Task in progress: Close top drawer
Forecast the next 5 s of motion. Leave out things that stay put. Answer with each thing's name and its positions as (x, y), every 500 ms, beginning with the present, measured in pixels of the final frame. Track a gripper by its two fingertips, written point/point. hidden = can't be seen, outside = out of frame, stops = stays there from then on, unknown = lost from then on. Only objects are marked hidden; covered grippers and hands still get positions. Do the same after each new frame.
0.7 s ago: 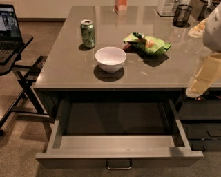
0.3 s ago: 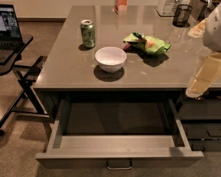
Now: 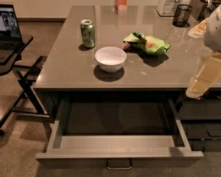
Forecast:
robot gripper: (189, 34)/(190, 95) (185, 64)/(186, 100) (184, 86)/(184, 102) (184, 102)/(185, 107) (186, 113)/(187, 118) (188, 124)/(189, 129) (185, 138)/(186, 143) (184, 139)/(185, 144) (179, 150)/(180, 156) (174, 163)/(175, 169) (173, 167)/(174, 173)

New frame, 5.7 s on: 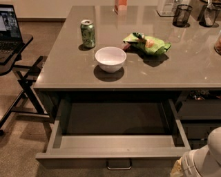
gray drawer with metal handle: (119, 133) (119, 130) (118, 127) (118, 124) (118, 122) (118, 121) (118, 120) (117, 119) (117, 113) (117, 110) (117, 109)
robot gripper: (172, 173)/(173, 176) (166, 162)/(173, 176) (160, 151)/(174, 176) (153, 146)/(158, 158) (148, 136)/(149, 140) (149, 134)/(149, 138) (148, 133)/(149, 138) (146, 127)/(154, 151) (146, 111)/(158, 159) (137, 97)/(144, 139) (132, 93)/(138, 134)

